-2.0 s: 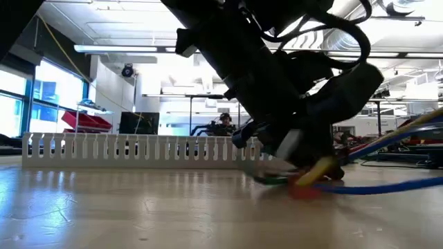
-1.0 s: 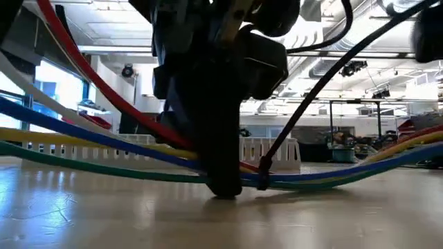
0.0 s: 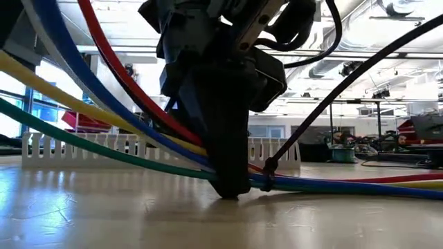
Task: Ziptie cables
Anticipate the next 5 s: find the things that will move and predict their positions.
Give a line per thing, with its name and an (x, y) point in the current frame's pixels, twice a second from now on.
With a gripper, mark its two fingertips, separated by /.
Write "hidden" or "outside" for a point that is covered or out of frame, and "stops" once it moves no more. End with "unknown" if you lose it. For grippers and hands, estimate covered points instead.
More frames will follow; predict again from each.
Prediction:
zip-tied multicolored cable bundle: (249, 176) (259, 180) (269, 184) (279, 187) (282, 171) (293, 160) (246, 115) (180, 61) (216, 89) (252, 118) (272, 126)
left gripper: (230, 197)/(223, 189) (225, 201)/(214, 192) (220, 205)/(205, 195) (204, 211)/(186, 200) (179, 219)/(159, 209) (189, 229)/(166, 219) (135, 168)/(117, 160) (67, 83)/(56, 79) (144, 108)/(127, 108) (222, 133)/(198, 136) (269, 161)/(241, 165)

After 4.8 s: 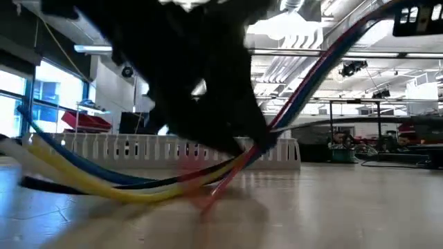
zip-tied multicolored cable bundle: (273, 135) (272, 110) (268, 71) (213, 47) (188, 86) (178, 111) (176, 122) (175, 129) (172, 132) (163, 133) (158, 132)
white slotted cable duct: (161, 151) (161, 151) (161, 151) (161, 151) (161, 151) (161, 151) (160, 152) (159, 152) (157, 152) (145, 151) (141, 151)
left gripper: (269, 149)/(241, 154) (266, 175)/(240, 177) (225, 168)/(212, 164) (111, 111)/(103, 107) (92, 106)/(87, 102) (92, 130)/(88, 127) (92, 138)/(88, 135) (90, 140)/(86, 137) (97, 141)/(93, 138) (80, 133)/(76, 130) (60, 110)/(57, 107)
right gripper: outside outside outside outside (292, 107)/(299, 104) (289, 121)/(294, 119) (297, 133)/(301, 130) (308, 143)/(311, 140) (304, 151)/(307, 148) (296, 150)/(299, 147) (293, 147)/(296, 144)

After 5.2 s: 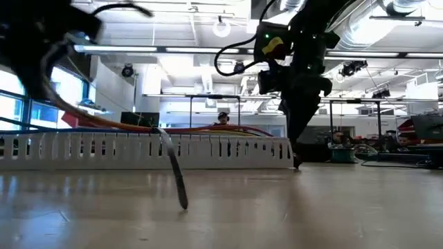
zip-tied multicolored cable bundle: (156, 132) (155, 132) (155, 133) (156, 134) (154, 135) (153, 135) (148, 136) (136, 135) (124, 132) (129, 132) (130, 132)
left gripper: (42, 102)/(37, 98) (33, 94)/(29, 91) (35, 97)/(30, 93) (35, 97)/(30, 93) (25, 101)/(20, 98) (13, 120)/(8, 117) (2, 133)/(0, 129) (0, 109)/(0, 105) (0, 97)/(0, 94) (0, 94)/(0, 91) (0, 93)/(0, 89)
right gripper: (291, 145)/(294, 143) (241, 121)/(245, 119) (244, 142)/(249, 140) (234, 140)/(239, 139) (221, 129)/(225, 127) (214, 122)/(217, 120) (214, 122)/(218, 121) (216, 122)/(219, 121) (217, 122)/(221, 120) (253, 137)/(250, 133) (264, 146)/(259, 141)

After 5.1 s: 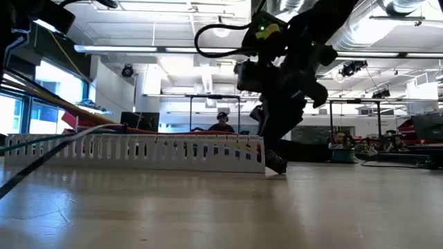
zip-tied multicolored cable bundle: (130, 132) (132, 132) (137, 139) (134, 144) (132, 146) (126, 145) (128, 145) (137, 142) (145, 144) (149, 151) (150, 152)
white slotted cable duct: (136, 153) (162, 152) (168, 152) (166, 152) (164, 151) (156, 150) (160, 150) (172, 143) (180, 144) (184, 152) (185, 152)
left gripper: (0, 93)/(0, 89) (0, 90)/(0, 86) (19, 119)/(14, 116) (3, 125)/(2, 122) (0, 94)/(0, 91) (14, 96)/(10, 92) (10, 133)/(5, 130) (19, 155)/(13, 152) (31, 158)/(26, 155) (37, 158)/(32, 155) (42, 153)/(36, 150)
right gripper: (264, 148)/(260, 142) (298, 151)/(290, 147) (300, 149)/(293, 146) (299, 149)/(292, 145) (297, 148)/(290, 144) (294, 145)/(287, 142) (297, 145)/(290, 142) (304, 132)/(297, 128) (290, 116)/(287, 113) (263, 115)/(264, 111) (247, 136)/(245, 133)

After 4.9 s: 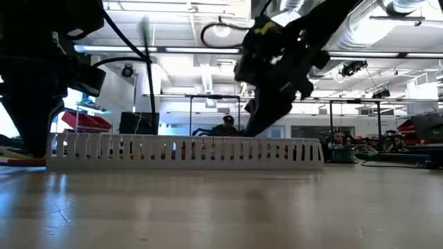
zip-tied multicolored cable bundle: (150, 152) (150, 152) (150, 152) (150, 152) (153, 152) (168, 153) (174, 153) stops
white slotted cable duct: (185, 152) (184, 152) (184, 152) (184, 152) (186, 152) (198, 153) (202, 153) stops
left gripper: (40, 158)/(35, 155) (48, 132)/(41, 130) (49, 116)/(38, 113) (34, 134)/(4, 131) (49, 140)/(8, 149) (65, 148)/(49, 148) (73, 151)/(51, 147) (74, 151)/(27, 146) (94, 152)/(47, 147) (118, 153)/(79, 150) (142, 154)/(111, 152)
right gripper: (247, 139)/(244, 136) (247, 126)/(247, 122) (247, 111)/(249, 107) (247, 92)/(248, 88) (247, 93)/(248, 89) (246, 92)/(247, 88) (246, 91)/(247, 88) (246, 91)/(247, 88) (247, 83)/(249, 78) (249, 74)/(251, 66) (251, 64)/(253, 54)

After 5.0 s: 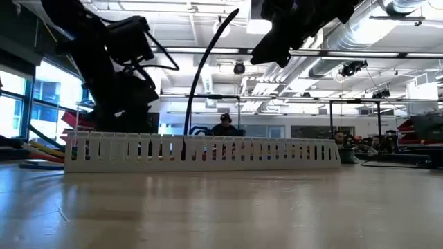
long white duct cover: hidden hidden hidden hidden (168, 77) (186, 75) (199, 71) (202, 70) (215, 84) (218, 112) (206, 125)
left gripper: (142, 154)/(111, 152) (144, 155)/(122, 153) (146, 156)/(133, 154) (158, 132)/(146, 130) (177, 92)/(162, 90) (199, 74)/(184, 72) (211, 71)/(195, 68) (214, 69)/(197, 66) (207, 59)/(189, 66) (177, 47)/(158, 61) (142, 65)/(124, 72)
right gripper: (251, 64)/(253, 54) (248, 62)/(249, 53) (245, 60)/(245, 51) (245, 53)/(245, 46) (246, 42)/(248, 37) (237, 55)/(245, 38) (240, 79)/(237, 70) (247, 90)/(235, 91) (263, 99)/(249, 101) (275, 119)/(258, 120) (263, 133)/(247, 132)

